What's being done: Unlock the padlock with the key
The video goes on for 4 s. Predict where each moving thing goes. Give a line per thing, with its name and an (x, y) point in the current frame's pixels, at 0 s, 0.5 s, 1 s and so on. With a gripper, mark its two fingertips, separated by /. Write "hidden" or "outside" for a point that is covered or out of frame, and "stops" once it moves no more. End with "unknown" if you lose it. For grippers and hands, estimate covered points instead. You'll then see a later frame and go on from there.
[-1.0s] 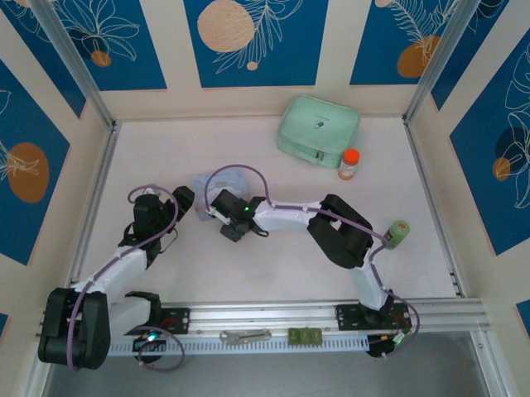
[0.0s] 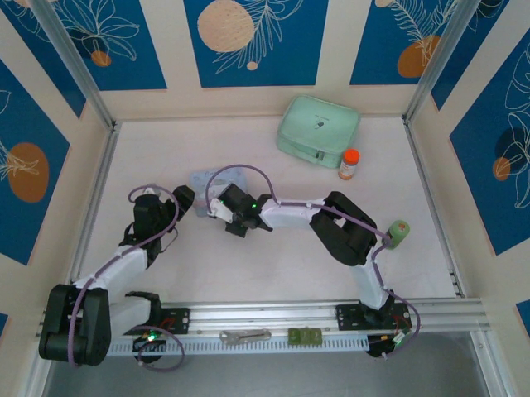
robot's left gripper: (177, 207)/(189, 191) (178, 208)/(190, 192) (172, 208)/(185, 190) (168, 211)/(183, 193) (168, 211)/(184, 193) (160, 210)/(179, 194) (141, 196)/(169, 186) (141, 193)/(170, 188) (155, 192)/(183, 193)
robot's right gripper: (234, 221)/(234, 220) (223, 217)/(224, 216) (221, 221)/(221, 220) (248, 216)/(249, 215) (274, 219)/(275, 219) (262, 215)/(283, 210) (334, 174)/(357, 179) (347, 186)/(369, 190) (338, 184)/(365, 184)

